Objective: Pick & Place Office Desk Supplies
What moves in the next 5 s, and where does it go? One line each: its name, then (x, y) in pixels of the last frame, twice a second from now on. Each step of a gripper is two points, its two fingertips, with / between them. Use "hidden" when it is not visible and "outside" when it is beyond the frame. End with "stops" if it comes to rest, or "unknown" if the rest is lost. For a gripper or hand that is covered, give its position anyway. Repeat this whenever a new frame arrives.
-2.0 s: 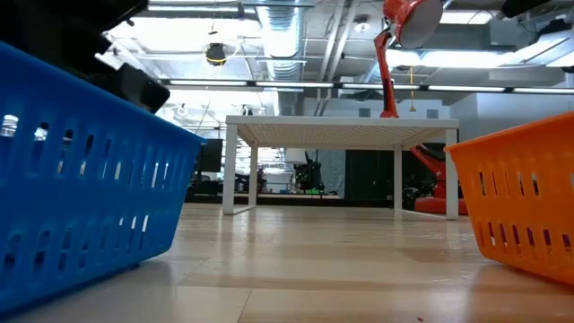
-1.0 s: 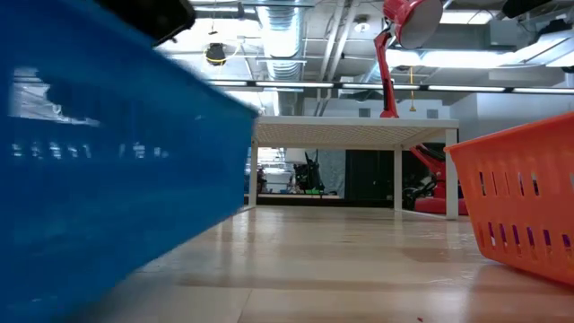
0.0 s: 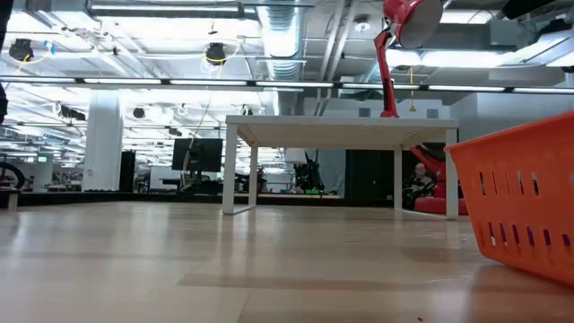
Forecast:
blue plastic basket: hidden hidden (311, 39) (322, 74) (332, 88) (339, 97) (342, 99) stops
robot's left gripper: outside outside (316, 55)/(316, 55) (326, 89)/(326, 89) (334, 99)/(334, 99) (333, 107)/(333, 107) (337, 106)/(338, 102) (329, 85)/(331, 81) (294, 37)/(290, 29) outside outside
robot's right gripper: outside/(513, 13) (510, 4)/(495, 20) (470, 24)/(463, 38) (445, 39)/(442, 50) (442, 40)/(440, 51) (443, 40)/(440, 51) (444, 39)/(441, 50) (444, 39)/(441, 50) (472, 45)/(472, 49) (505, 34)/(508, 38) (505, 35)/(508, 38)

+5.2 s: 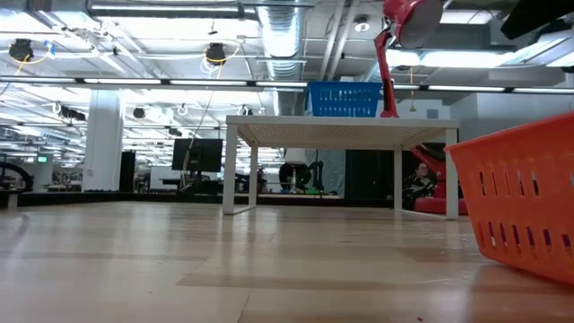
orange plastic basket: (524, 197) (524, 197) (524, 197) (524, 197) (524, 197) (530, 201) (516, 196) (502, 191) (489, 198) (485, 200) (484, 200)
robot's left gripper: outside outside (493, 101)/(467, 105) (571, 26)/(545, 27) outside outside outside outside (539, 114)/(538, 114) (535, 121)/(525, 130) (508, 83)/(501, 92)

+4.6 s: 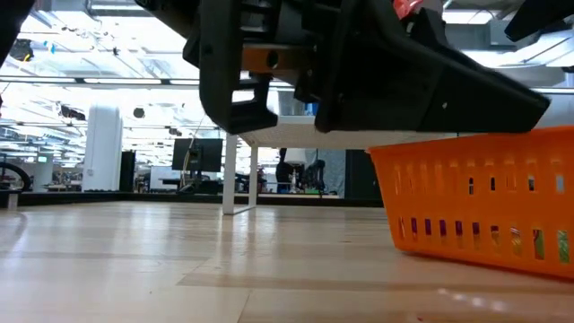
orange plastic basket: (484, 200) (484, 200) (484, 200) (484, 200) (484, 200) (485, 200) (486, 200) (480, 197) (473, 193) (433, 169) (344, 114)
robot's left gripper: (543, 110)/(532, 121) (484, 68)/(482, 73) (333, 77)/(339, 65) (365, 125)/(375, 111) (386, 146)/(399, 133) (397, 166)/(412, 154) (408, 174)/(424, 161) (418, 164)/(427, 157) (417, 163)/(418, 163) (356, 118)/(356, 118) (280, 24)/(280, 23)
robot's right gripper: (510, 37)/(511, 40) (510, 36)/(512, 40) (520, 44)/(522, 47) (521, 47)/(522, 50) (519, 48)/(520, 50) (520, 48)/(521, 50) stops

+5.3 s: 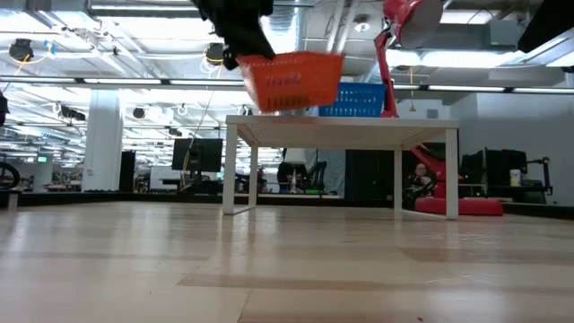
orange plastic basket: (291, 81) (275, 93) (270, 97) (275, 97) (277, 99) stops
robot's left gripper: (272, 55)/(272, 55) (257, 78)/(257, 78) (253, 87)/(253, 87) (261, 106)/(261, 106) (270, 96)/(271, 93) (235, 88)/(235, 87) (236, 121)/(236, 121) (249, 115)/(249, 115) (249, 115)/(249, 115) (242, 103)/(242, 103) (233, 82)/(233, 82)
robot's right gripper: (523, 48)/(523, 51) (518, 49)/(519, 52) (514, 47)/(515, 50) (495, 53)/(498, 56) (486, 57)/(489, 59) (487, 56)/(490, 59) (485, 57)/(487, 59) (484, 57)/(486, 59) (483, 56)/(485, 59) (446, 67)/(453, 68) (418, 78)/(429, 78)

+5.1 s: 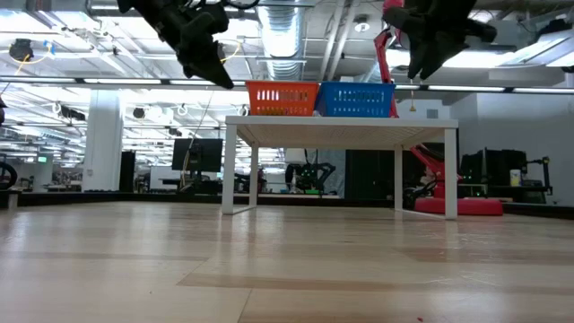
orange plastic basket: (282, 99) (282, 99) (275, 99) (268, 99) stops
robot's left gripper: (231, 87)/(231, 87) (230, 89)/(230, 89) (229, 90)/(229, 90) (229, 90)/(229, 90) (228, 91)/(228, 91) (196, 92)/(196, 92) (177, 66)/(177, 66) (177, 49)/(177, 49) stops
robot's right gripper: (411, 79)/(422, 80) (387, 114)/(397, 115) (377, 119)/(387, 121) (380, 118)/(390, 119) (410, 113)/(420, 113) (471, 60)/(479, 67) outside outside outside outside outside

